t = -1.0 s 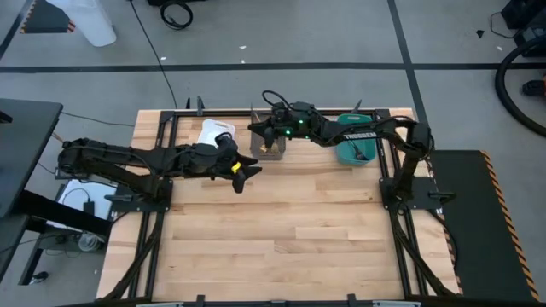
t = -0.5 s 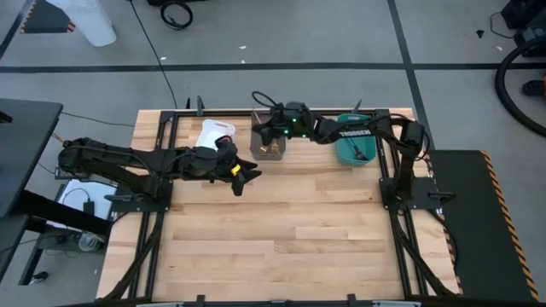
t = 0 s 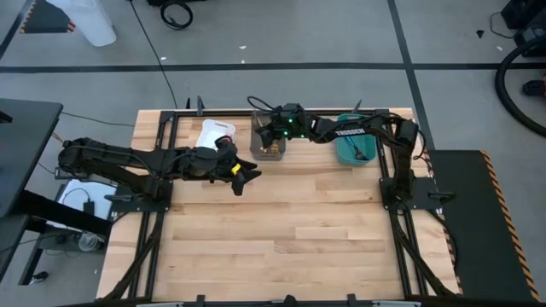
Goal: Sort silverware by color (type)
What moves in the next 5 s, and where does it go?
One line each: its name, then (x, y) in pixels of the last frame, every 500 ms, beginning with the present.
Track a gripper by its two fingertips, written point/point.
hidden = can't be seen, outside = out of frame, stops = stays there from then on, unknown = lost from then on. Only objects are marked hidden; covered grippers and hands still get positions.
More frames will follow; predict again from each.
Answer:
robot's left gripper: (257, 165)/(261, 172) (256, 167)/(260, 172) (255, 167)/(260, 173) (255, 167)/(260, 173) (238, 158)/(241, 163) (239, 166)/(240, 168) (228, 164)/(228, 164) (217, 162)/(217, 162) stops
robot's right gripper: (256, 129)/(257, 129) (257, 130)/(258, 129) (264, 134)/(265, 133) (270, 138)/(273, 136) (276, 127)/(279, 124) (294, 124)/(296, 122) (314, 123)/(316, 121) (339, 119)/(339, 117) (361, 118)/(361, 116) (354, 130)/(353, 129) (349, 137)/(349, 136)

